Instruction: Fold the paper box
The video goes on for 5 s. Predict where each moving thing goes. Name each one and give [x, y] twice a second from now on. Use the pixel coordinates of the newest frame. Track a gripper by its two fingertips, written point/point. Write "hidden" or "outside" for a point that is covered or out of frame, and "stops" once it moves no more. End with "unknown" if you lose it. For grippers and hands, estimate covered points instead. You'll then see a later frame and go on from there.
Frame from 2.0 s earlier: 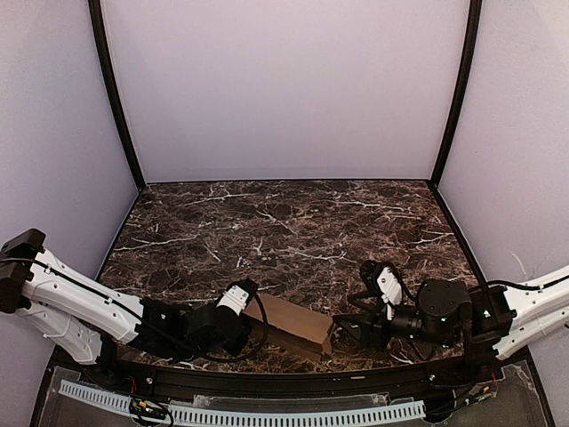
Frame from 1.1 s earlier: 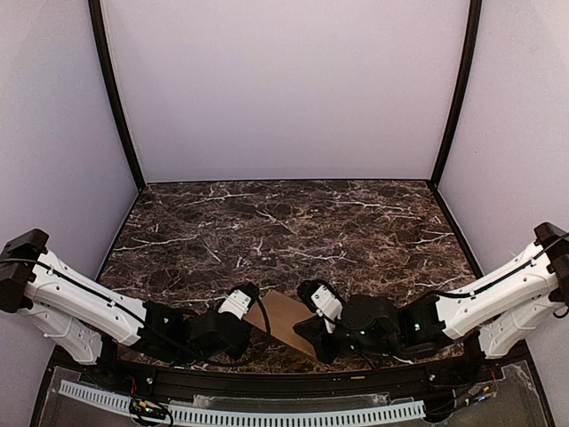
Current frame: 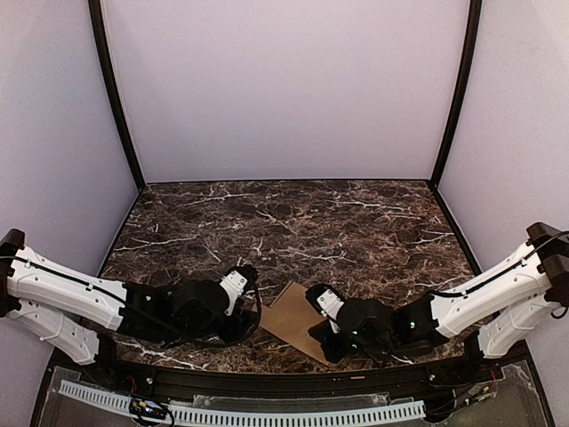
brown cardboard box: [299, 322] [312, 306] [322, 291] [325, 287] [325, 287] [325, 287] [323, 287] [318, 289] [317, 293] stops
robot's left gripper: [244, 303]/[258, 315] [260, 295]/[274, 306] [252, 284]/[267, 294] [256, 259]/[273, 267] [271, 265]/[286, 268] [268, 275]/[282, 278] [266, 278]/[280, 280] [262, 274]/[276, 277] [260, 281]/[273, 281] [273, 297]/[284, 290] [281, 300]/[289, 289]
robot's right gripper: [311, 331]/[311, 331] [338, 298]/[338, 298] [335, 290]/[338, 286] [355, 272]/[375, 264] [361, 284]/[388, 285] [360, 283]/[373, 289] [360, 283]/[364, 285] [359, 283]/[359, 283] stops

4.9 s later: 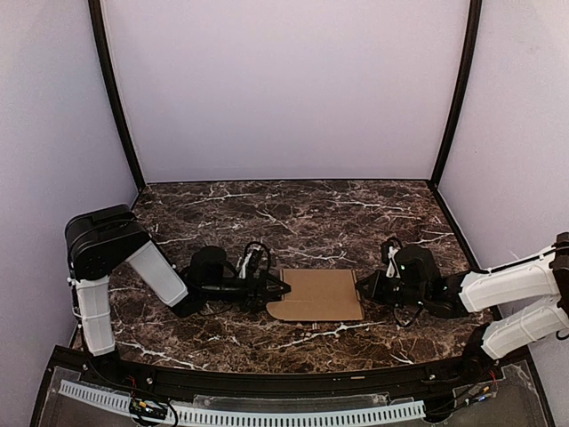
brown cardboard box: [317, 294] [317, 294] [314, 291] [308, 289] [295, 285] [279, 285] [274, 292] [269, 293] [268, 293] [280, 285] [286, 305]
robot's left gripper: [280, 300]/[289, 289] [286, 297]/[291, 287] [284, 296]/[288, 286] [274, 298]/[276, 286] [259, 292]/[261, 279] [247, 289]/[249, 275] [240, 294]/[241, 280] [236, 295]/[236, 280] [235, 297]/[234, 283] [230, 290]/[229, 266] [204, 257]/[214, 247]
robot's right gripper: [358, 285]/[358, 285] [358, 285]/[358, 285] [354, 287]/[363, 288] [350, 272]/[365, 259] [344, 298]/[351, 258] [335, 324]/[333, 277] [325, 325]/[324, 285] [314, 309]/[316, 282] [312, 309]/[314, 290] [320, 306]/[325, 285] [325, 324]/[329, 301]

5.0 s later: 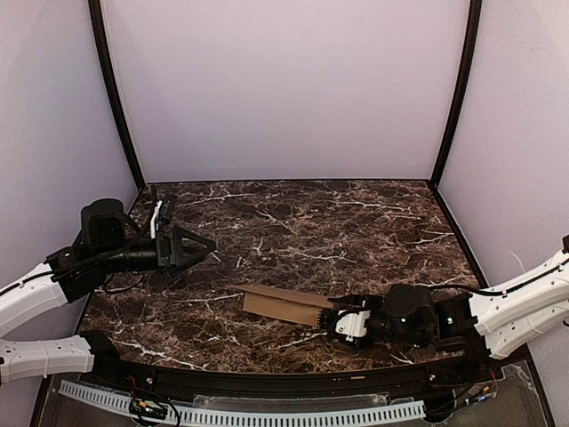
brown cardboard box: [286, 305] [285, 310] [281, 310] [280, 313] [279, 312] [280, 308] [280, 308] [280, 308] [278, 309] stops
robot's left gripper: [205, 256]/[215, 246] [203, 263]/[218, 263] [212, 280]/[229, 290] [219, 285]/[231, 291] [226, 287]/[236, 292] [232, 295]/[241, 299] [237, 298]/[247, 302] [235, 297]/[244, 302] [234, 296]/[243, 300] [232, 291]/[241, 295] [232, 294]/[237, 297]
robot's right gripper: [325, 323]/[329, 301] [324, 326]/[325, 306] [320, 324]/[319, 306] [319, 326]/[318, 309] [318, 325]/[317, 307] [317, 321]/[317, 304] [317, 322]/[317, 305] [317, 323]/[317, 306] [315, 325]/[315, 308] stops

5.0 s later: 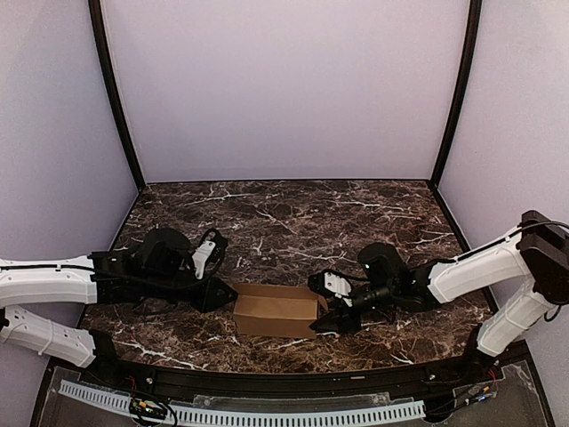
brown cardboard box: [276, 310] [275, 311] [274, 311] [274, 313] [276, 314] [276, 318] [271, 313] [264, 307] [258, 302] stops
robot's left gripper: [232, 294]/[237, 297] [232, 295]/[236, 297] [234, 297]/[236, 298] [234, 300]/[236, 301] [234, 302]/[236, 303] [234, 302]/[237, 303] [228, 297]/[231, 298] [221, 294]/[223, 294] [216, 293]/[219, 293] stops
robot's right gripper: [312, 327]/[312, 309] [311, 328]/[311, 310] [311, 328]/[311, 310] [310, 327]/[311, 310] [312, 325]/[314, 307] [319, 332]/[324, 296] [334, 311]/[347, 277] [324, 296]/[340, 274] [300, 292]/[311, 277] [297, 288]/[303, 282] [300, 285]/[300, 285]

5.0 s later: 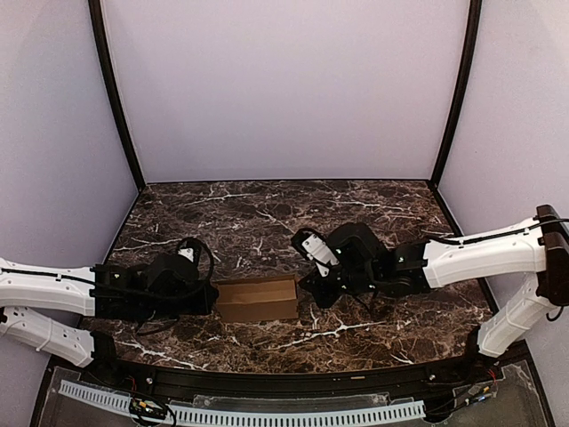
robot's left gripper: [215, 294]/[217, 293] [216, 295]/[218, 294] [217, 294]/[220, 294] [219, 293]/[221, 293] [219, 293]/[222, 293] [220, 293]/[222, 293] [216, 300]/[224, 300] [210, 303]/[224, 305] [213, 271]/[218, 272] [231, 280]/[232, 280] [231, 282]/[232, 283]
robot's right gripper: [300, 284]/[300, 284] [297, 282]/[297, 282] [297, 283]/[297, 283] [295, 279]/[295, 279] [296, 283]/[296, 283] [297, 290]/[297, 290] [295, 290]/[295, 290] [294, 289]/[294, 289] [294, 289]/[294, 289] [291, 290]/[291, 290] [285, 291]/[290, 290]

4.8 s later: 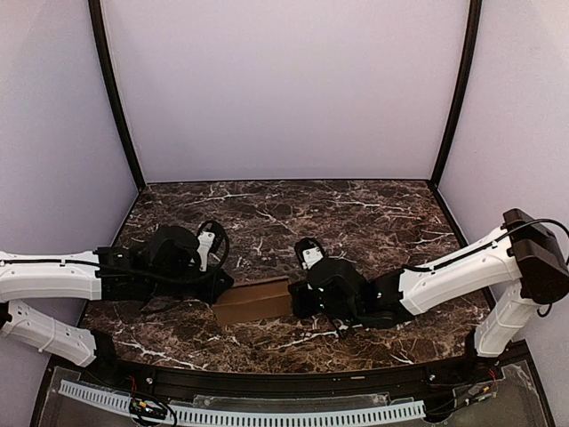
robot's left gripper: [231, 282]/[232, 282] [233, 284]/[234, 284] [235, 287]/[236, 287] [235, 287]/[236, 288] [235, 290]/[236, 290] [236, 291]/[237, 291] [231, 294]/[232, 294] [215, 288]/[217, 289] [212, 307]/[213, 308] [222, 291]/[224, 291] [238, 303]/[240, 304]
robot's right gripper: [290, 290]/[290, 290] [284, 305]/[300, 297] [286, 303]/[307, 290] [280, 261]/[281, 260] [284, 285]/[284, 285] [276, 278]/[276, 278] [270, 293]/[270, 293] stops

